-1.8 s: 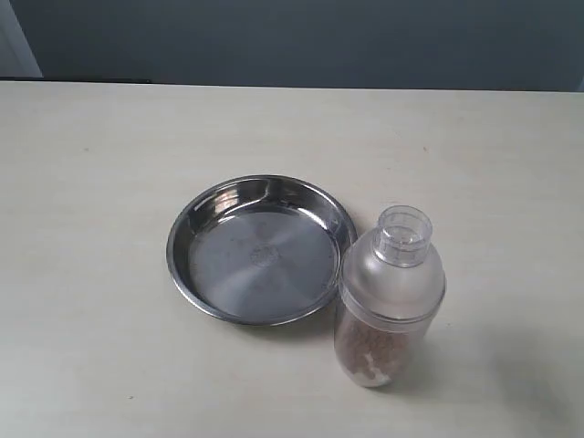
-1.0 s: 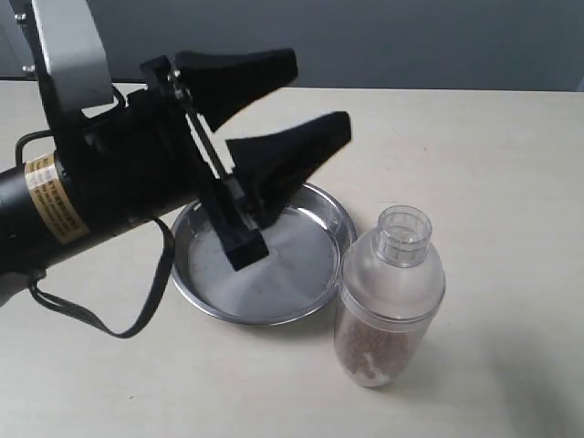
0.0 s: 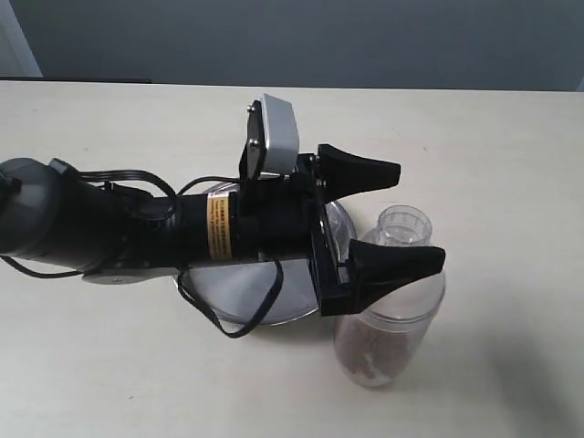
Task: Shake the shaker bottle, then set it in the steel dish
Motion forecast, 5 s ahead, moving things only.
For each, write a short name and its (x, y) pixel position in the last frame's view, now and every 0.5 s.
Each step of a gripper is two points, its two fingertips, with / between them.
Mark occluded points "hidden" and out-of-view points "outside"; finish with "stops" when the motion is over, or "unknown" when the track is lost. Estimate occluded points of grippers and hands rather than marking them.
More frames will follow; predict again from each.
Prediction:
clear plastic shaker bottle: (389, 298) (389, 297) (391, 296) (396, 294) (403, 289) (413, 274) (423, 259) (400, 133) (343, 93) (299, 97) (277, 86)
robot's left gripper: (404, 170)/(445, 252) (405, 218)/(439, 299) (401, 253)/(431, 331) (405, 260)/(437, 336) (417, 273)/(451, 349) (420, 270)/(453, 327) (434, 274)/(469, 337) (423, 170)/(475, 239) (317, 97)/(378, 143) (285, 51)/(356, 89) (256, 105)/(322, 137)

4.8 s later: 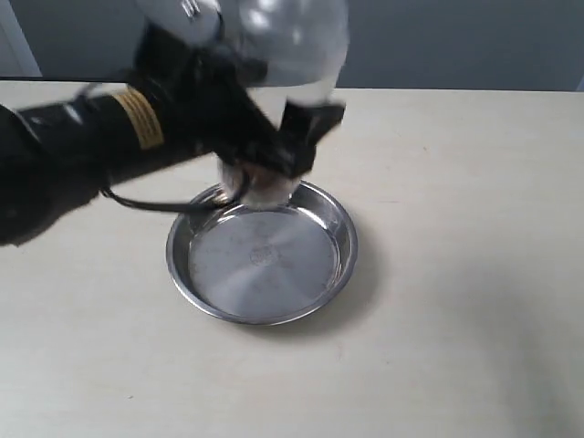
clear plastic shaker bottle: (281, 73) (272, 106) (262, 138) (253, 171) (240, 114) (252, 53) (250, 44) (245, 36) (264, 157) (252, 132) (241, 165)
robot's left gripper: (270, 51)/(343, 92) (256, 40)/(331, 76) (247, 133)/(311, 165) (245, 147)/(309, 182) (231, 56)/(306, 90) (237, 39)/(314, 69) (242, 129)/(309, 157) (237, 13)/(319, 49) (249, 157)/(314, 187) (221, 107)/(291, 137) (206, 141)/(274, 155)

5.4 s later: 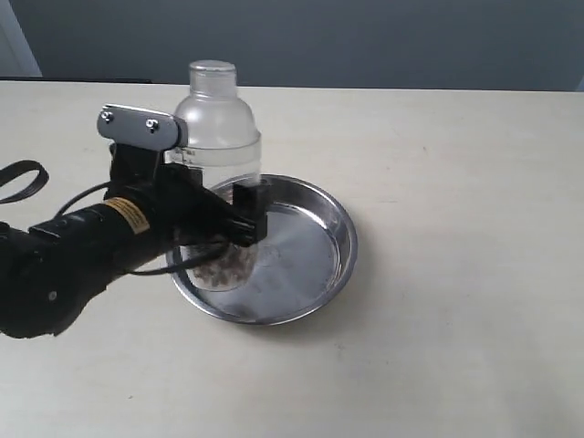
clear plastic shaker bottle: (219, 177) (242, 88) (268, 145) (277, 73) (271, 141) (265, 38) (267, 53) (270, 67) (269, 180) (273, 133) (281, 124)
robot's left gripper: (207, 166)/(273, 181) (252, 145)/(316, 182) (268, 73)/(340, 115) (274, 73)/(345, 106) (261, 134)/(325, 162) (257, 20)/(336, 53) (263, 73)/(334, 105) (250, 134)/(315, 162) (262, 162)/(322, 193) (281, 142)/(343, 173) (289, 116)/(352, 159)

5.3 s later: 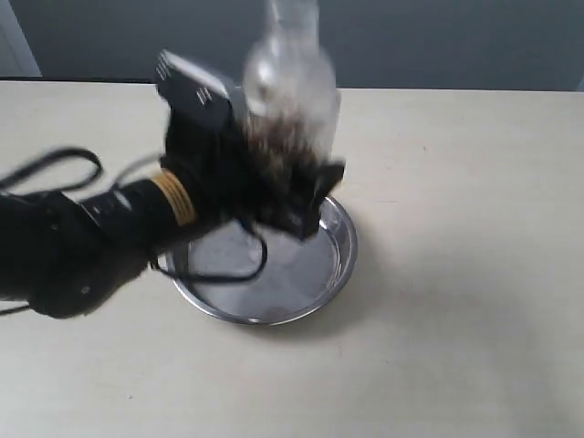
clear plastic shaker bottle: (286, 120) (270, 45) (268, 66) (261, 46) (255, 49) (266, 91) (277, 135) (267, 160) (249, 177) (255, 187) (261, 190)
robot's left gripper: (278, 122)/(342, 155) (270, 142)/(332, 175) (260, 128)/(324, 167) (265, 144)/(327, 182) (257, 87)/(327, 129) (266, 61)/(339, 101) (278, 110)/(343, 153) (260, 164)/(319, 191) (239, 163)/(296, 182) (245, 174)/(300, 195) (254, 177)/(308, 204)

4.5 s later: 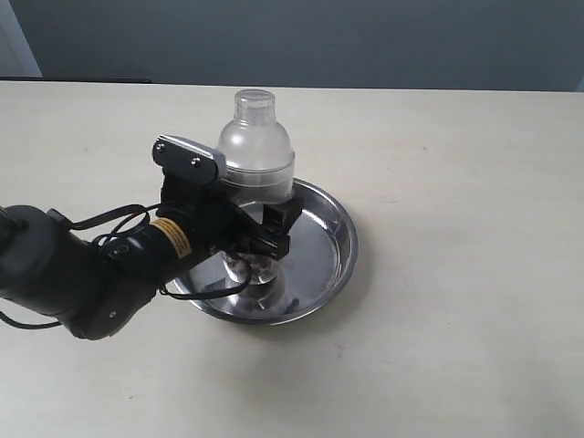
clear plastic shaker bottle: (255, 187) (261, 190) (265, 197) (256, 202) (248, 203) stops
robot's left gripper: (245, 174)/(300, 195) (254, 177)/(308, 204) (256, 186)/(315, 221) (246, 187)/(307, 220) (240, 155)/(306, 188) (223, 97)/(298, 134) (122, 48)/(124, 49) (8, 109)/(9, 109) outside outside outside

